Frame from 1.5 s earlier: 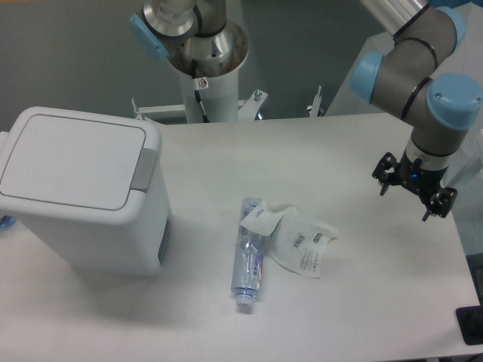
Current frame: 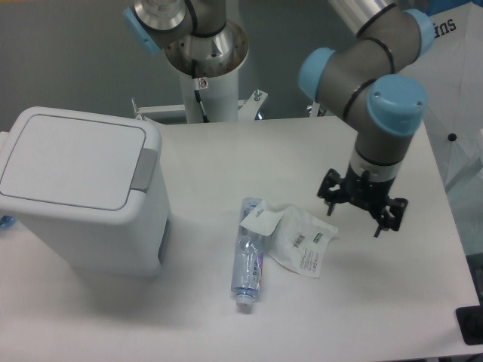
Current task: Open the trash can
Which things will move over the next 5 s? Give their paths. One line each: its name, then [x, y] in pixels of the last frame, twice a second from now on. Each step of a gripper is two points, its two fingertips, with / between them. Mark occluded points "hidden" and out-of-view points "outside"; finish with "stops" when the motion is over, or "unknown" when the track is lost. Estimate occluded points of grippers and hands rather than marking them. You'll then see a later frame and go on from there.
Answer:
white trash can lid: [72, 161] [72, 161] [72, 161] [72, 161] [72, 161] [72, 161] [65, 156] [30, 133] [13, 128] stops
gripper: [377, 232]/[333, 213] [331, 230]/[283, 215] [280, 216]/[230, 201] [240, 193]/[190, 173] [211, 190]/[161, 168] [194, 194]/[145, 170] [191, 197]/[143, 173] [191, 198]/[143, 174] [207, 196]/[156, 173] [270, 222]/[220, 204] [329, 230]/[285, 211]

